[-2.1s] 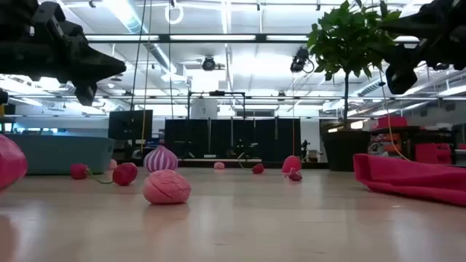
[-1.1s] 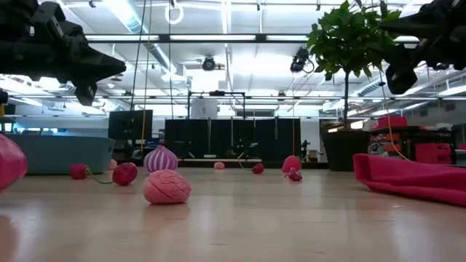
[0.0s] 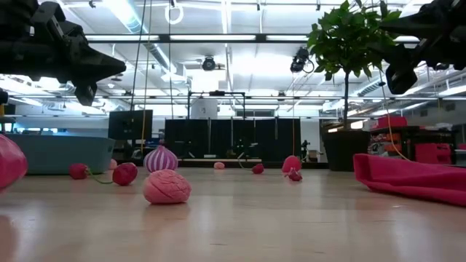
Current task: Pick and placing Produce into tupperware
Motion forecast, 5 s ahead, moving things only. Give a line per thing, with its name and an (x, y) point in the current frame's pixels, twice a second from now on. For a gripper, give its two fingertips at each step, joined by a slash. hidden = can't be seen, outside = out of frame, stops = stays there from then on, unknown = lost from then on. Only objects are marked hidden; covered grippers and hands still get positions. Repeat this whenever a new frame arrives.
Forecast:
robot's left gripper: (125, 70)/(124, 67) outside (149, 21)/(150, 19) (152, 82)/(154, 81) (185, 100)/(186, 100) (200, 78)/(201, 78) (184, 75)/(184, 75) (165, 81)/(165, 81) (163, 81)/(163, 81) (161, 82)/(161, 82) (166, 81)/(167, 81)
robot's right gripper: (379, 25)/(367, 44) (379, 25)/(367, 44) (379, 27)/(367, 46) (378, 27)/(367, 47) (366, 31)/(360, 50) outside outside (334, 16)/(338, 28) (354, 38)/(360, 50) (330, 45)/(338, 56) (298, 29)/(309, 44)

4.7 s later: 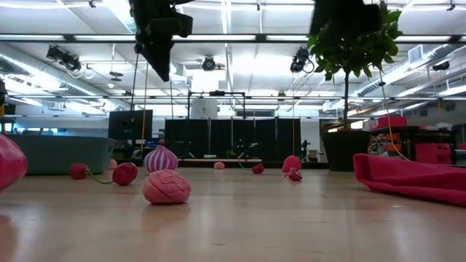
robot's left gripper: (166, 81)/(167, 81) (166, 81)/(168, 80) (175, 79)/(180, 77) (176, 79)/(181, 77) (176, 79)/(181, 77) (177, 79)/(183, 76) (177, 79)/(182, 76) (177, 79)/(182, 76) (178, 78)/(182, 76) (178, 78)/(182, 77) (159, 37)/(161, 35)
robot's right gripper: (311, 35)/(320, 49) (292, 37)/(305, 49) (279, 50)/(294, 58) (304, 57)/(317, 68) (400, 122)/(417, 122) (422, 174)/(438, 169) (401, 181)/(419, 176) (403, 182)/(421, 178) (408, 182)/(420, 180) (399, 181)/(409, 181) (253, 82)/(259, 93)

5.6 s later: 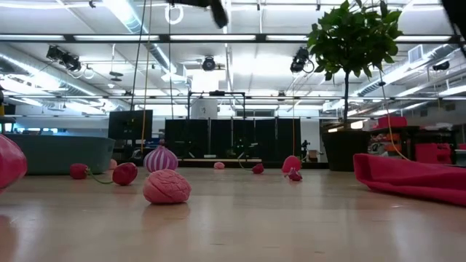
robot's left gripper: outside outside outside outside outside outside (106, 93)/(115, 91) (102, 146)/(113, 144) (107, 149)/(118, 149) (102, 158)/(114, 158) (105, 167)/(114, 167)
robot's right gripper: outside (100, 98)/(109, 105) (71, 97)/(80, 103) (92, 117)/(102, 121) (86, 107)/(96, 112) (136, 51)/(146, 62) outside outside outside/(206, 3) stops

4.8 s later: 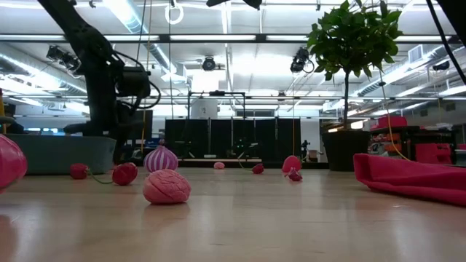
small pale pink produce: (111, 164) hidden (98, 127) (83, 128) hidden hidden hidden hidden hidden hidden hidden
robot's left gripper: (106, 163)/(118, 164) (108, 168)/(112, 168) (96, 142)/(98, 142) (83, 125)/(85, 125) (39, 143)/(43, 146) (67, 120)/(72, 120) (155, 56)/(160, 49) (182, 56)/(188, 49) (185, 67)/(190, 62) stops
robot's right gripper: outside/(206, 3) outside/(206, 3) outside/(206, 3) outside/(206, 3) outside/(206, 3) outside/(206, 3) (249, 35)/(257, 39) (268, 54)/(276, 57) (310, 128)/(313, 124) (308, 143)/(304, 141) (311, 144)/(304, 143)

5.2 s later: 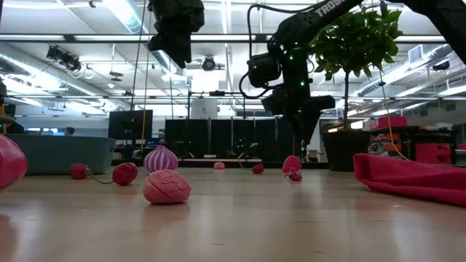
pinkish-red oval fruit: (292, 164) (292, 164) (292, 164) (292, 164) (292, 164) (291, 164) (291, 164) hidden hidden (93, 44) (98, 110)
robot's left gripper: (183, 68)/(188, 63) (183, 67)/(188, 63) (183, 68)/(188, 63) (183, 68)/(188, 62) (183, 68)/(188, 63) (183, 67)/(188, 63) (179, 67)/(184, 63) (151, 27)/(155, 24) outside outside outside
robot's right gripper: (306, 145)/(299, 144) (312, 155)/(304, 154) (303, 160)/(296, 157) (303, 161)/(296, 158) (315, 170)/(307, 167) (310, 170)/(304, 167) (306, 169)/(306, 169) (238, 122)/(238, 122) outside (85, 42)/(85, 42) (108, 100)/(108, 100)

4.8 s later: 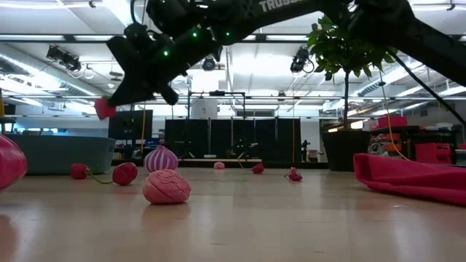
pinkish-red oval fruit: (105, 108) (89, 113) (93, 121) (97, 130) hidden hidden hidden hidden hidden hidden hidden
robot's left gripper: outside outside outside outside outside outside outside (125, 29)/(125, 23) (124, 51)/(117, 42) (97, 148)/(77, 143) (104, 174)/(86, 173)
robot's right gripper: (106, 100)/(106, 100) (98, 107)/(98, 107) (102, 119)/(102, 119) (105, 123)/(105, 123) (103, 123)/(103, 124) (101, 123)/(105, 125) (121, 76)/(127, 82) (212, 30)/(214, 37) (238, 5)/(239, 12) (238, 10)/(239, 17) (237, 10)/(238, 17)

